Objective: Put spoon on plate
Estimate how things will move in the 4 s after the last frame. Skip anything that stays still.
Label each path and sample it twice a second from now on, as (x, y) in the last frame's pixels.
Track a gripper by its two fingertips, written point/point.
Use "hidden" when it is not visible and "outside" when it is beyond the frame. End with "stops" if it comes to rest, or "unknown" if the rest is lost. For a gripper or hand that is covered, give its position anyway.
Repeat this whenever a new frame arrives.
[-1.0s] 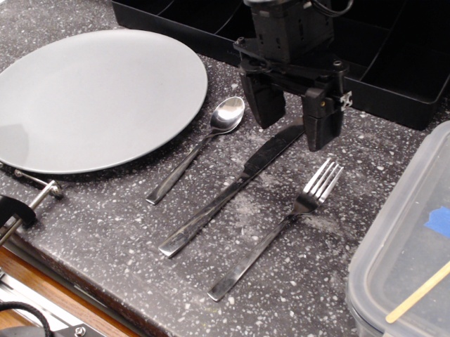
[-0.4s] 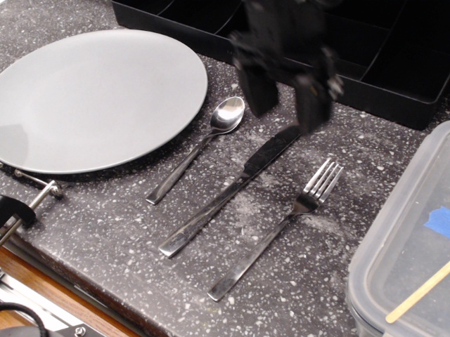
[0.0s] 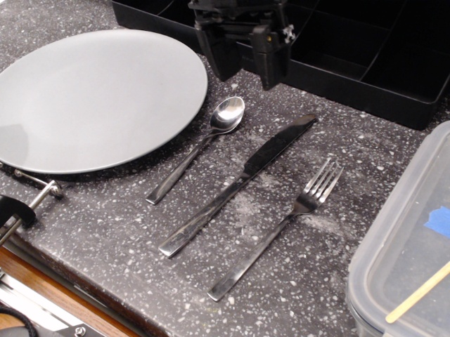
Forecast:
metal spoon: (199, 147) (199, 147) (199, 147) (199, 147) (199, 147) (199, 147) (199, 147) (196, 135) (195, 97)
light grey plate: (94, 101) (94, 101) (94, 101) (84, 101) (80, 100) stops
black robot gripper: (228, 77)/(271, 86) (201, 92)/(239, 105) (184, 121)/(219, 140) (174, 119)/(208, 136) (171, 123)/(207, 140) (182, 137)/(217, 154) (193, 138)/(216, 150) (198, 130)/(207, 134) (198, 92)/(207, 95)

